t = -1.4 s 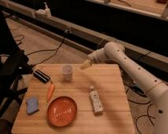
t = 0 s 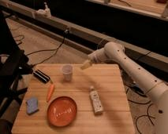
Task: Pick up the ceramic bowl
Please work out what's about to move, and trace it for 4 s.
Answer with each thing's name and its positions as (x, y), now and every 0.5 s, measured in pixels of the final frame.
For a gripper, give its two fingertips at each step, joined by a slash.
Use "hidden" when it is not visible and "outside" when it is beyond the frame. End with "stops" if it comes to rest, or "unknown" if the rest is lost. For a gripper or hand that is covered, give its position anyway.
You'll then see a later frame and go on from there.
robot's right gripper: (82, 68)/(90, 57) (82, 68)/(90, 57) (82, 68)/(89, 57) (77, 79)/(82, 66) (73, 92)/(76, 78) (73, 93)/(76, 78) (68, 101)/(69, 86) (64, 105)/(65, 93) (65, 98)/(65, 95)

